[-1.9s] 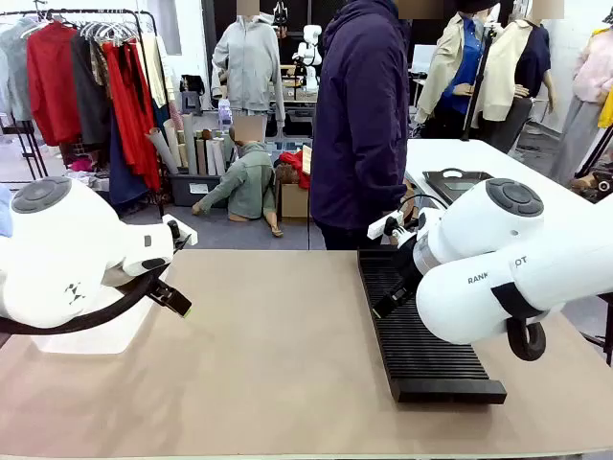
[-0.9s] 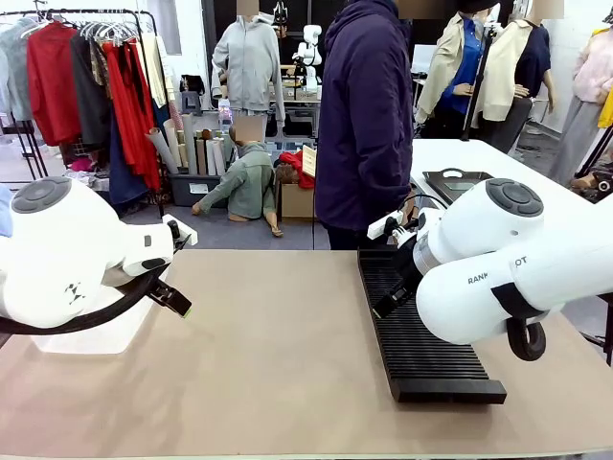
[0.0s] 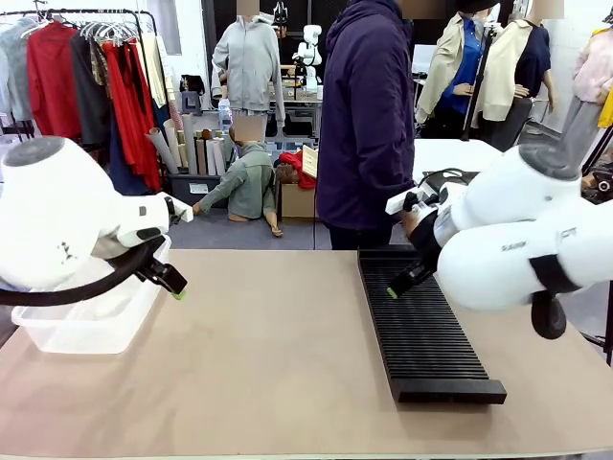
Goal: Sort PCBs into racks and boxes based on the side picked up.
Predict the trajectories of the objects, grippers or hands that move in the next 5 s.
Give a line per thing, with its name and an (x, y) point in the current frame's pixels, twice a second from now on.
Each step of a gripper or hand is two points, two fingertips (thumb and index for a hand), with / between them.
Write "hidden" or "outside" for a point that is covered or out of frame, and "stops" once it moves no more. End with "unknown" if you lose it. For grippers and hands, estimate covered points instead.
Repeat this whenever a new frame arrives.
black tray: (467, 190) (467, 190) (465, 183) (442, 180) (392, 188) (335, 196) (308, 205) (291, 214) (287, 216) (284, 218) (276, 216)
green circuit board: hidden hidden hidden (439, 185) (374, 192) (306, 200) (280, 206) (265, 211) (264, 210) (262, 209) (269, 202)
green circuit board: hidden hidden hidden (440, 174) (399, 184) (351, 196) (329, 205) (317, 214) (313, 215) (308, 216) (301, 212)
hand on the left: (417, 230)/(411, 240) (456, 207)/(452, 216) (474, 194)/(470, 202) (440, 191)/(436, 199) (349, 192)/(348, 200) (265, 195)/(266, 203) (263, 196)/(245, 205) (280, 196)/(239, 205) (272, 198)/(241, 204) (263, 199)/(243, 202) (266, 190)/(267, 188)
hand on the right: outside outside outside (435, 160)/(431, 165) (413, 170)/(418, 179) (378, 182)/(391, 193) (358, 192)/(372, 205) (347, 200)/(360, 216) (341, 200)/(355, 214) (335, 199)/(351, 213) (327, 195)/(342, 209)
robot's left gripper: (182, 294)/(149, 277) (167, 265)/(131, 255) (158, 250)/(128, 257) (143, 227)/(126, 247) (111, 204)/(104, 228) (110, 214)/(105, 237) stops
robot's right gripper: (425, 271)/(394, 291) (446, 260)/(417, 273) (449, 258)/(430, 256) (444, 255)/(444, 237) (449, 250)/(463, 223) (457, 241)/(476, 212) (455, 246)/(473, 217) stops

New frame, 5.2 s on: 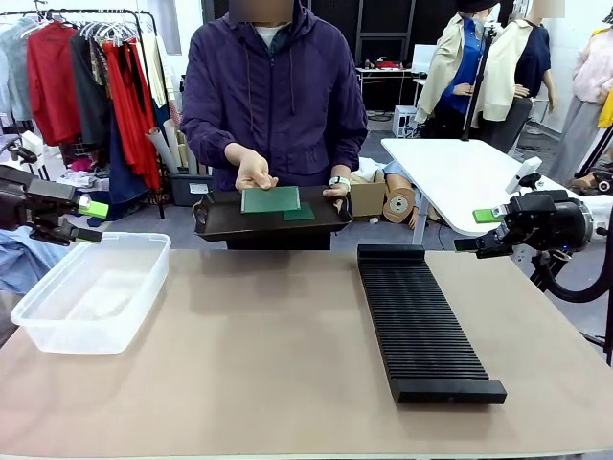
black tray: (273, 215) (273, 215) (273, 216) (271, 217) (274, 219) (281, 222) stops
green circuit board: (271, 199) (273, 203) (274, 206) (276, 209) (281, 213) (290, 219) (294, 222) (294, 221) (291, 222) stops
hand on the left: (267, 187)/(276, 182) (270, 190)/(277, 184) (273, 192)/(279, 187) (275, 195)/(281, 188) (281, 199)/(286, 193) (290, 204)/(295, 198) (293, 207)/(299, 201) (293, 207)/(299, 201) (290, 207)/(296, 201) stops
hand on the right: (324, 194)/(339, 207) (323, 195)/(338, 208) (322, 196)/(337, 209) (322, 195)/(337, 208) (328, 197)/(341, 209) (337, 200)/(349, 212) outside outside outside outside outside
robot's right gripper: (455, 246)/(474, 217) (453, 244)/(470, 214) (414, 227)/(423, 194) (380, 220)/(382, 187) (349, 221)/(349, 190) (326, 221)/(324, 190) (310, 223)/(308, 191) (303, 221)/(302, 196) (297, 221)/(296, 211) (292, 224)/(292, 223) (293, 223)/(293, 222)

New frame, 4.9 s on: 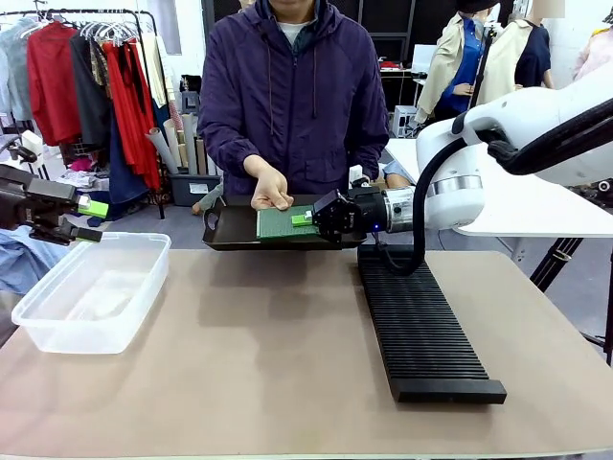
black tray: (283, 223) (283, 222) (282, 222) (278, 219) (273, 215) (270, 214) (270, 213) (271, 212) (274, 212) stops
green circuit board: (286, 222) (287, 222) (287, 222) (296, 220) (309, 216) (348, 218) (381, 223) (402, 225) (401, 237) (400, 252) (400, 251)
hand on the left: (285, 207)/(292, 200) (286, 208)/(292, 201) (260, 202)/(259, 208) (217, 206)/(210, 213) (206, 210)/(196, 214) (203, 209)/(192, 213) (203, 208)/(193, 212) (206, 206)/(195, 211) (209, 206)/(197, 211) (213, 203)/(202, 209) (213, 201)/(203, 207)
robot's right gripper: (293, 223)/(292, 222) (293, 223)/(293, 223) (293, 223)/(293, 223) (293, 223)/(293, 223) (308, 219)/(308, 218) (356, 219)/(356, 219) (389, 229)/(390, 228) (410, 228)/(410, 228) (408, 241)/(408, 241) (407, 255)/(407, 255) (407, 255)/(407, 255)

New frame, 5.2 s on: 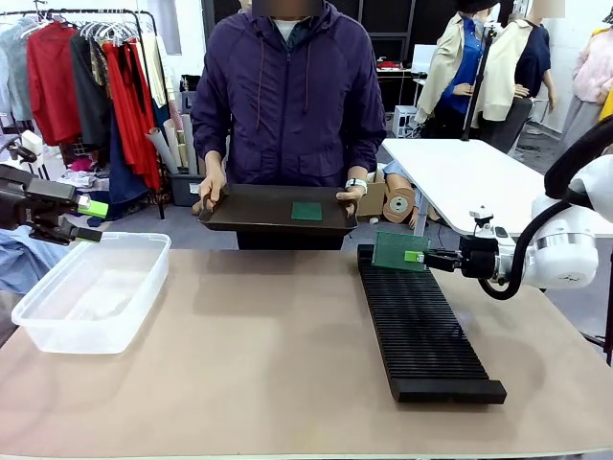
green circuit board: (400, 251) (400, 257) (400, 263) (400, 269) stops
robot's right gripper: (407, 255)/(407, 255) (404, 256)/(404, 256) (405, 261)/(405, 262) (406, 273)/(406, 273) (407, 272)/(407, 273) (409, 272)/(409, 273) (409, 271)/(409, 271) (408, 271)/(408, 272) (407, 273)/(407, 273) (407, 273)/(407, 274) (414, 268)/(416, 275)

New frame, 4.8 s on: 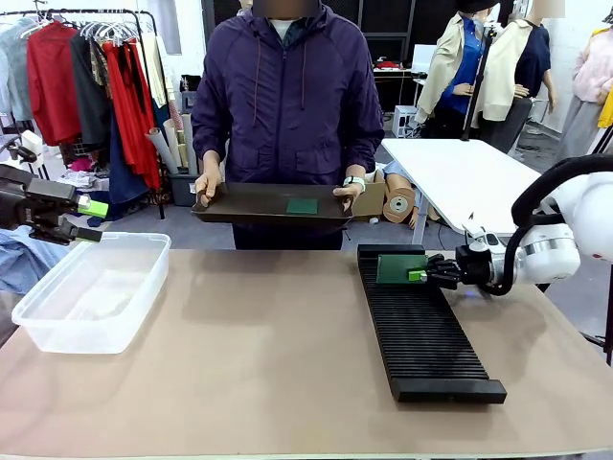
hand on the left: (209, 196)/(201, 203) (212, 196)/(203, 202) (213, 196)/(204, 202) (216, 201)/(205, 205) (216, 202)/(205, 205) stops
hand on the right: (333, 192)/(347, 205) (335, 192)/(348, 205) (336, 193)/(349, 206) (339, 199)/(349, 212) (324, 196)/(334, 205) (306, 194)/(319, 199) (300, 201)/(313, 207) (299, 204)/(318, 212) (300, 205)/(321, 210) (301, 203)/(319, 206) (305, 202)/(317, 204)
robot's right gripper: (410, 272)/(411, 275) (417, 261)/(422, 273) (421, 260)/(428, 275) (421, 261)/(428, 276) (421, 261)/(428, 276) (421, 261)/(428, 276) (421, 261)/(428, 276) (421, 261)/(428, 276) (435, 245)/(446, 259) (446, 233)/(463, 242) (447, 234)/(467, 234)

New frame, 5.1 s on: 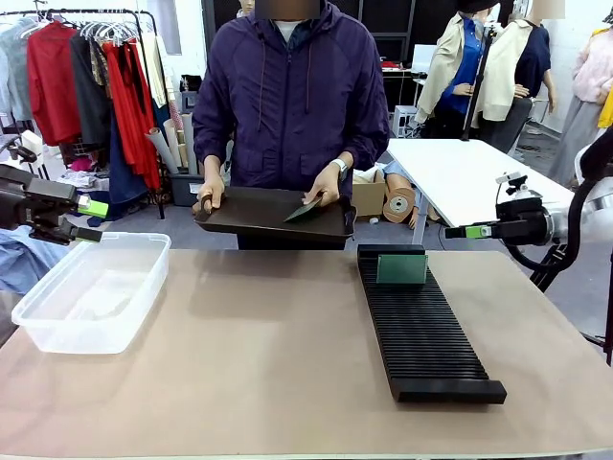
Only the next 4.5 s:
black tray: (275, 213) (275, 213) (274, 214) (273, 215) (272, 216) (268, 216) (264, 216) (263, 217) (265, 218) (268, 219)
green circuit board: (303, 210) (298, 207) (294, 204) (287, 198) (278, 186) (273, 196) (269, 201) stops
hand on the left: (216, 207)/(204, 209) (216, 207)/(204, 209) (216, 208)/(203, 210) (215, 208)/(202, 211) (214, 209)/(199, 213) (210, 211)/(196, 213) (204, 212)/(192, 214) (202, 214)/(190, 216) (204, 214)/(192, 218) (207, 214)/(195, 218)
hand on the right: (306, 201)/(317, 204) (301, 196)/(305, 197) (296, 192)/(292, 189) (289, 184)/(280, 181) (279, 173)/(269, 170) (272, 181)/(260, 176) (267, 186)/(253, 181) (267, 185)/(253, 180) stops
robot's left gripper: (107, 213)/(101, 236) (107, 213)/(101, 236) (107, 213)/(101, 236) (107, 213)/(101, 236) (107, 213)/(101, 236) (107, 213)/(101, 236) (109, 212)/(104, 236) (159, 202)/(154, 226) (206, 197)/(202, 221) (240, 189)/(237, 213)
robot's right gripper: (447, 234)/(467, 231) (448, 237)/(468, 222) (446, 240)/(465, 215) (444, 238)/(462, 206) stops

